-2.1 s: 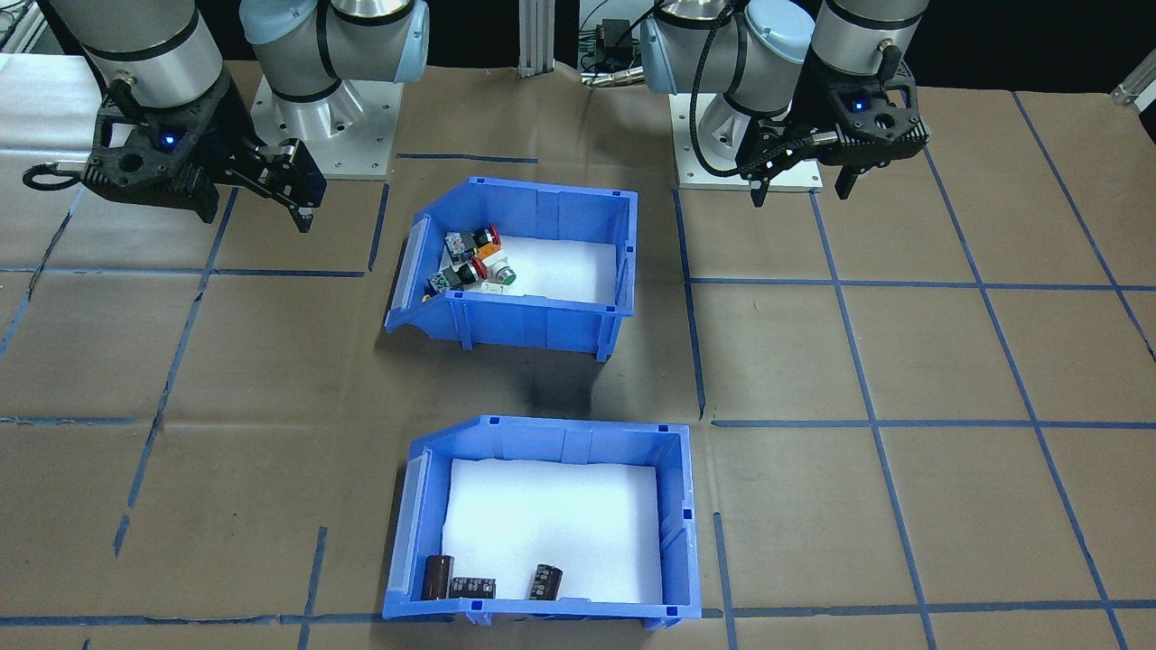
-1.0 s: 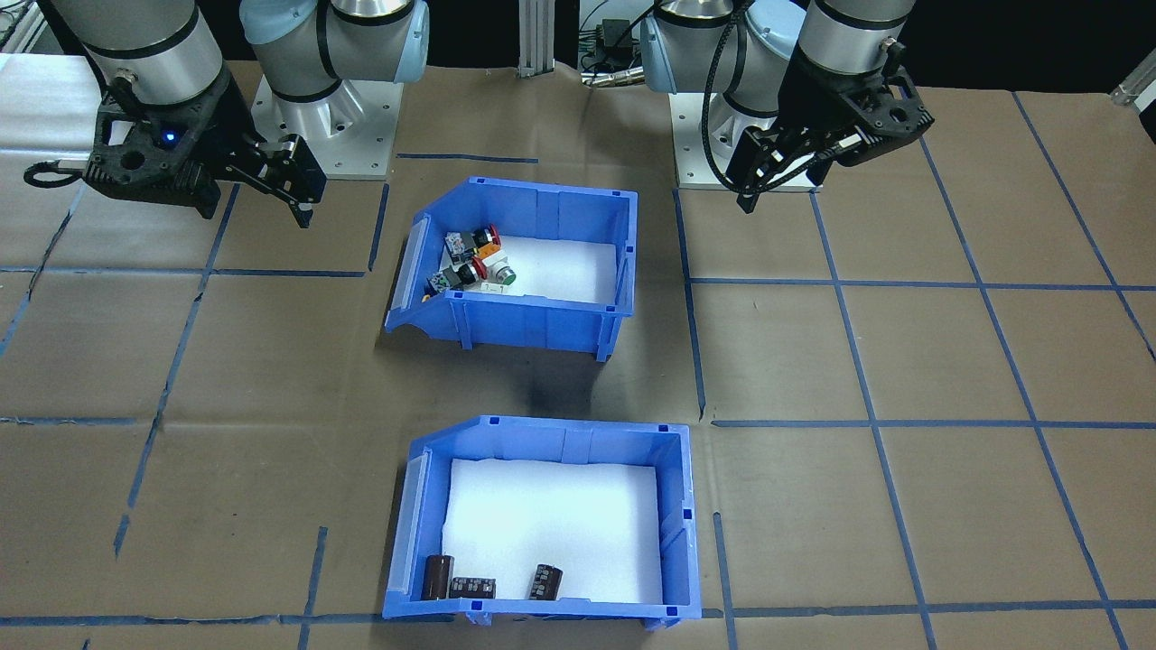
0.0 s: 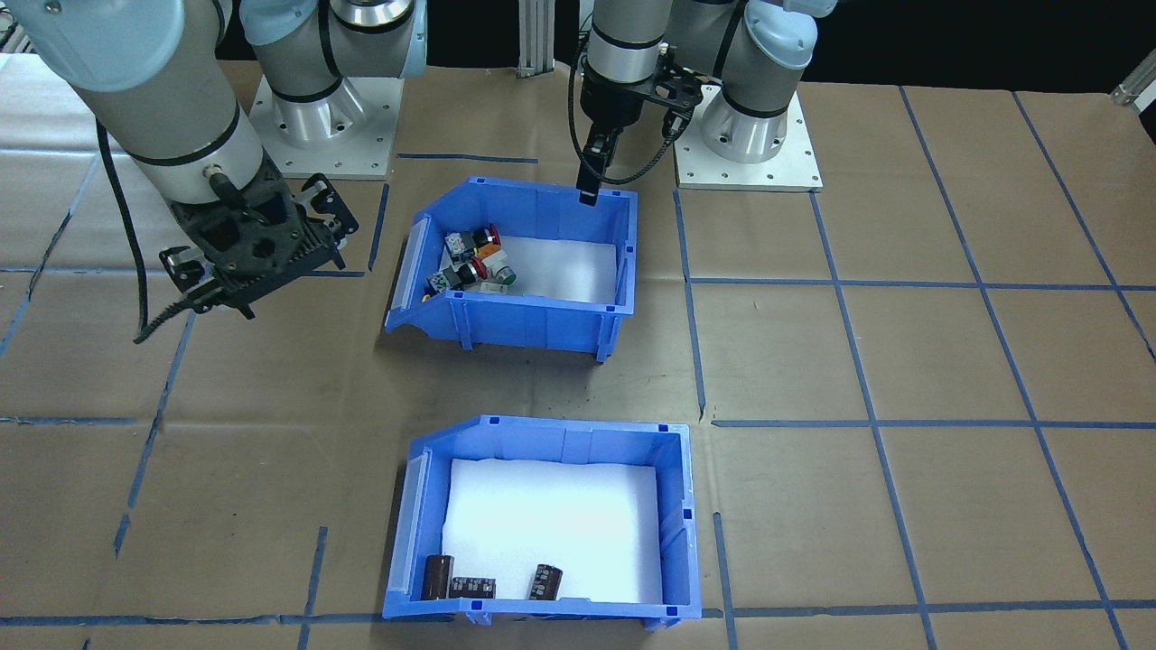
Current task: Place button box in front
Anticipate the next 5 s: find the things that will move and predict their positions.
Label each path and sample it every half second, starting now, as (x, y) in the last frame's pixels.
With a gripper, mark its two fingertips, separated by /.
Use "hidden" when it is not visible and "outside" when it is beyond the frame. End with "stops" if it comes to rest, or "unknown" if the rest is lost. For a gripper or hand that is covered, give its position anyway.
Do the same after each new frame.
blue bin with push buttons: (517, 269) (517, 269) (517, 269) (530, 267) (557, 262) (583, 257) (611, 256) (640, 255) (674, 277) (680, 357) (667, 451)
blue bin with black capacitors: (546, 520) (546, 520) (546, 520) (546, 520) (546, 520) (546, 520) (519, 542) (484, 571) (327, 597) (207, 543) (118, 465)
robot's left gripper: (606, 157)/(589, 200) (567, 169)/(559, 211) (542, 196)/(537, 225) (540, 214)/(540, 214) (544, 213)/(544, 213) (586, 202)/(586, 202) (620, 196)/(620, 196) (640, 197)/(640, 197) (681, 219)/(681, 219) (735, 293)/(735, 293) (677, 374)/(677, 374)
robot's right gripper: (335, 265)/(251, 310) (424, 335)/(368, 409) (538, 355)/(517, 436) (580, 367)/(572, 443) (587, 393)/(581, 465) (580, 436)/(579, 452) (575, 457)/(575, 460) (523, 498)/(523, 501) (335, 511)/(334, 514) (202, 450)/(201, 453) (155, 375)/(154, 378)

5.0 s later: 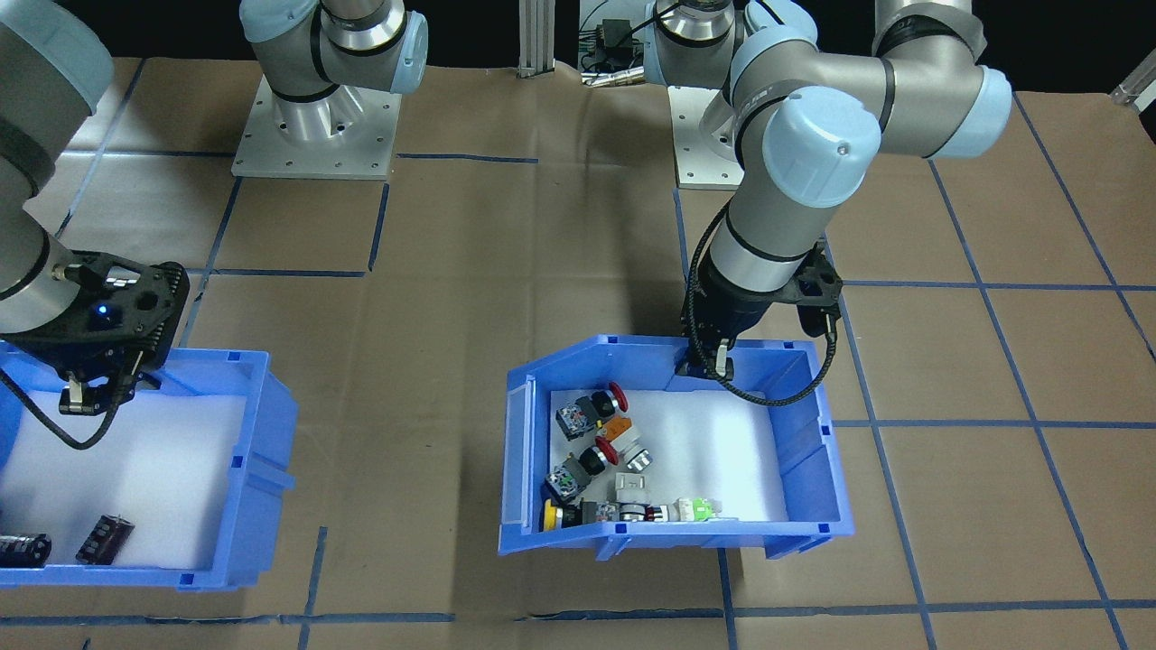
blue bin with push buttons: (676, 446) (579, 505) (553, 517) (534, 523) (524, 527) stops
blue bin with black capacitors: (117, 469) (122, 422) (131, 401) (141, 382) (157, 355) (189, 321) (245, 302) (347, 285) (448, 269) (459, 267) (470, 265)
robot's left gripper: (685, 369)/(685, 369) (595, 420)/(595, 420) (536, 437)/(535, 458) (556, 422)/(555, 480) (584, 371)/(584, 429) (689, 231)/(649, 285) (797, 206)/(720, 218) (799, 216)/(717, 204) (814, 224)/(733, 213) (820, 226)/(737, 215) (826, 227)/(743, 217)
robot's right gripper: (157, 380)/(156, 384) (149, 343)/(148, 347) (166, 321)/(166, 324) (174, 311)/(173, 315) (189, 285)/(188, 288) (230, 248)/(229, 252) (293, 233)/(292, 236) (392, 214)/(392, 218) (483, 212)/(483, 215) (503, 209)/(502, 212) (496, 210)/(495, 213)

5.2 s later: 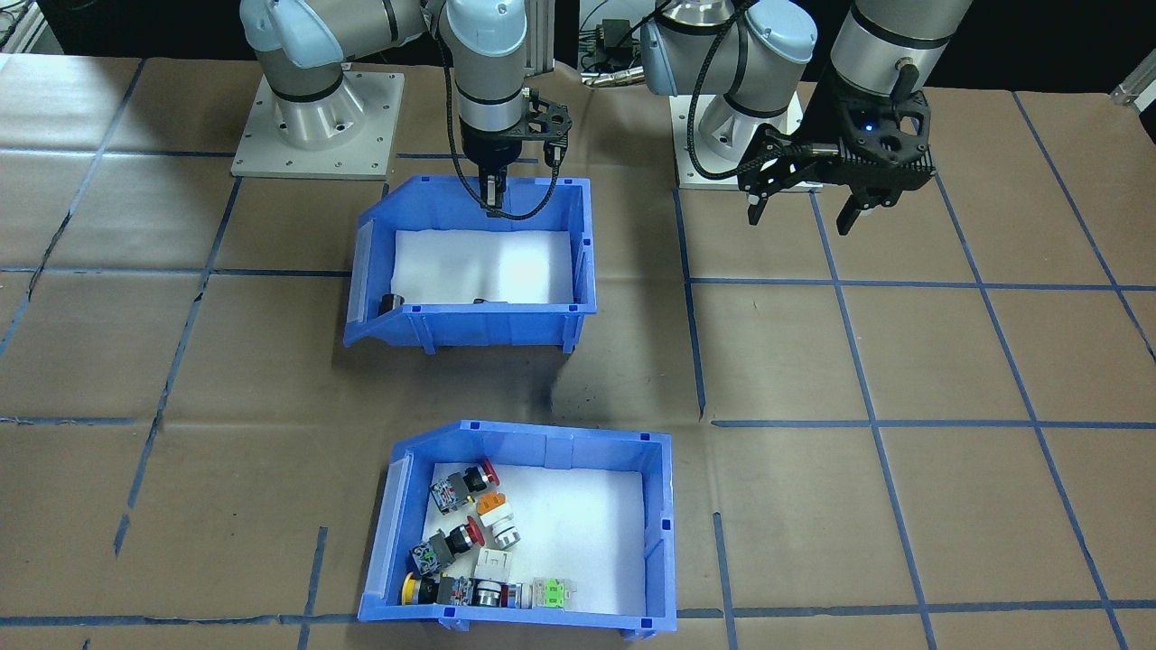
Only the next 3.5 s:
robot's left gripper: (839, 228)/(756, 220) (847, 228)/(766, 220) (848, 227)/(766, 220) (848, 227)/(767, 220) (844, 225)/(763, 218) (828, 196)/(751, 192) (818, 170)/(741, 168) (815, 165)/(735, 163)
robot's right gripper: (496, 209)/(496, 214) (500, 181)/(497, 229) (505, 177)/(500, 224) (475, 172)/(451, 224) (356, 211)/(284, 254) (282, 225)/(182, 237) (286, 234)/(194, 229) (289, 233)/(198, 226)

